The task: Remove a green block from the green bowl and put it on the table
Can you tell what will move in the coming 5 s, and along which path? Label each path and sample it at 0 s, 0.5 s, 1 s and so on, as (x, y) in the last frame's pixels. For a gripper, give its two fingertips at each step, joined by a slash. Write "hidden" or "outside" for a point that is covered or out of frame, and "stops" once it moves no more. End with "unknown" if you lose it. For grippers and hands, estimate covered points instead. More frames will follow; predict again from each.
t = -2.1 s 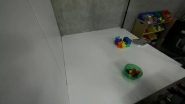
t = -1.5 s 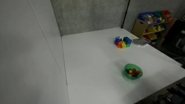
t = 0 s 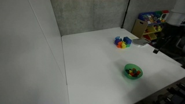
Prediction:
green block: (134, 72) (134, 72) (134, 72) (134, 72) (134, 72) (134, 72) (134, 72) (134, 72) (135, 70) (135, 68) (141, 61)
gripper: (162, 48)/(155, 53) (155, 53)/(150, 59) (153, 54)/(148, 59) (146, 59)/(141, 65) (142, 65)/(139, 71) (139, 66)/(136, 73) (137, 67)/(134, 74) (135, 69)/(133, 74) (134, 70)/(133, 72) (134, 66)/(133, 68) (141, 59)/(139, 61)

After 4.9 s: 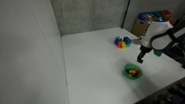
green block: (140, 61) (146, 61) (146, 65) (144, 66) (143, 68) stops
gripper: (140, 60)/(138, 61) (146, 60)/(144, 61) (146, 63)/(144, 64) (144, 65)/(142, 66) (143, 66)/(141, 67) (144, 66)/(140, 67) (143, 60)/(137, 63) (142, 56)/(136, 58) (150, 55)/(143, 58) (165, 43)/(157, 46) (173, 33)/(164, 35)

